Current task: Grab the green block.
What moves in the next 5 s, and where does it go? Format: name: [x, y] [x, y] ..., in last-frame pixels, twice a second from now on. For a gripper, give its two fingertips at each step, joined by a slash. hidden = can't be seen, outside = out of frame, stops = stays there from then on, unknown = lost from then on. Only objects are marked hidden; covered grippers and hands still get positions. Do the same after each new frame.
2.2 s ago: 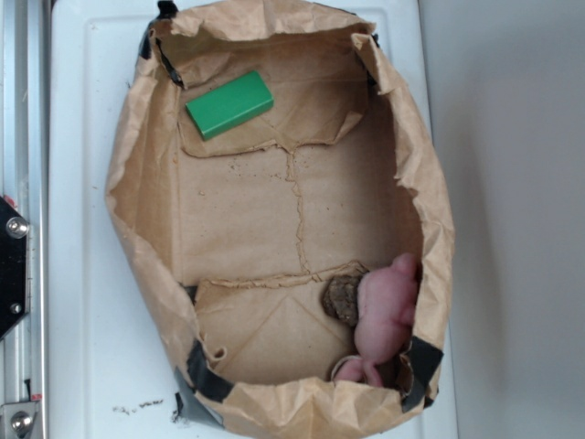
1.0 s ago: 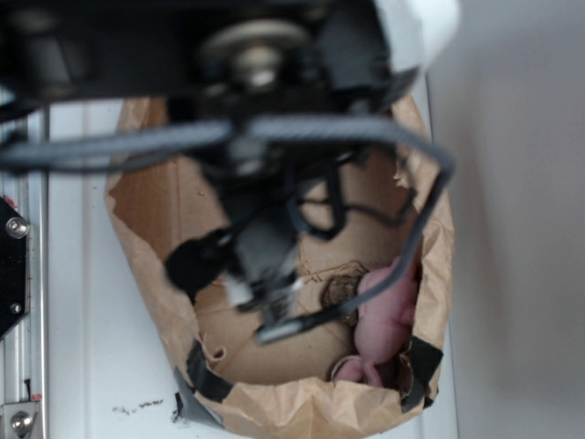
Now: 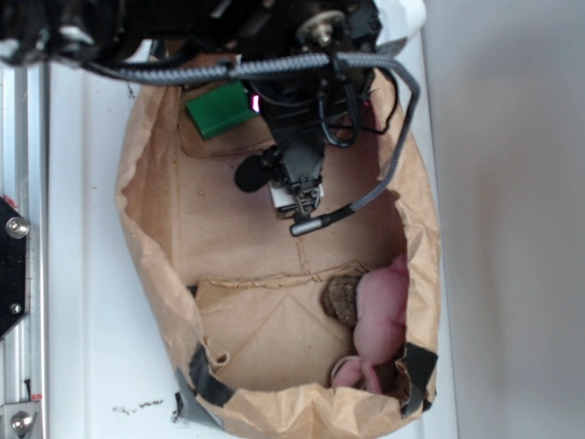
black robot gripper: [292, 201]/[265, 104] [276, 181]/[243, 86] [275, 179]/[242, 84] [278, 178]/[243, 84] [291, 164]/[248, 77] [304, 151]/[252, 70] [316, 134]/[260, 55] [301, 143]/[251, 68] [286, 151]/[240, 77] [273, 155]/[227, 78] [259, 159]/[213, 80]

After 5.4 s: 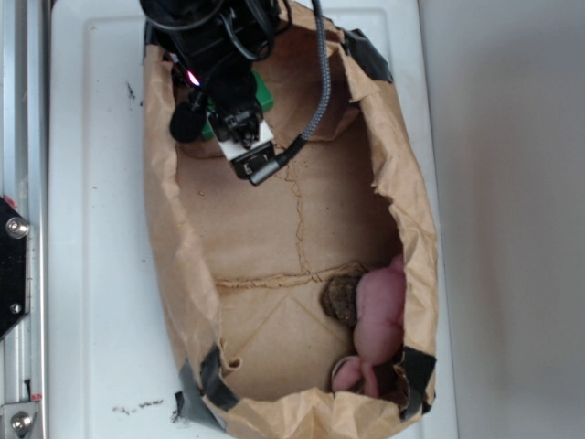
green block: [229, 104] [229, 104] [229, 104] [229, 104] [232, 107] [238, 113] [238, 116] [235, 121] [220, 123] [218, 127] [215, 130]
black robot gripper: [249, 163]/[202, 81] [275, 148]/[226, 69] [291, 140]/[243, 63] [284, 147]/[244, 69] [257, 158]/[232, 77] [250, 166]/[230, 85] [258, 163]/[237, 92] [254, 154]/[236, 100] [239, 147]/[223, 103] [237, 160]/[223, 104] [235, 172]/[224, 106]

